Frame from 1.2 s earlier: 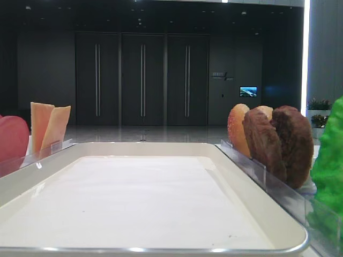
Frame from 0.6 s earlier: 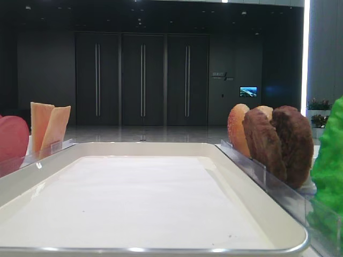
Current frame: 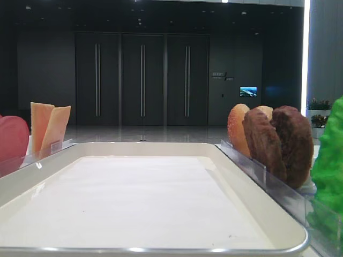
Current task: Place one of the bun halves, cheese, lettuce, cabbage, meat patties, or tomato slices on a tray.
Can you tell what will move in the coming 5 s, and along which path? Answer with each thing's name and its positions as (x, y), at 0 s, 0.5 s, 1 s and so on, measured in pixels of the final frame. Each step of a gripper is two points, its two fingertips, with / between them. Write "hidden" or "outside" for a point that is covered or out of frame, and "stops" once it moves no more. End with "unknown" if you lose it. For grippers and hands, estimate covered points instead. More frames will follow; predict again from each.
robot's left gripper: outside outside outside outside outside outside outside outside (33, 71)/(48, 69) (145, 114)/(155, 109) (160, 135)/(170, 130)

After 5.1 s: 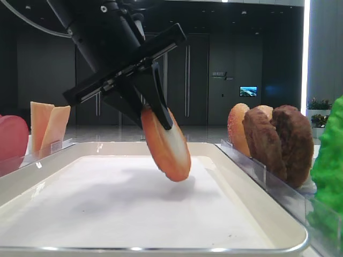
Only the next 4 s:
toasted bottom bun half: (166, 143) (158, 154) (149, 162) (140, 177) (136, 183) stops
robot's left gripper: (161, 139)/(172, 134) (156, 151)/(168, 146) (79, 146)/(119, 133) (16, 49)/(56, 47) outside outside stops

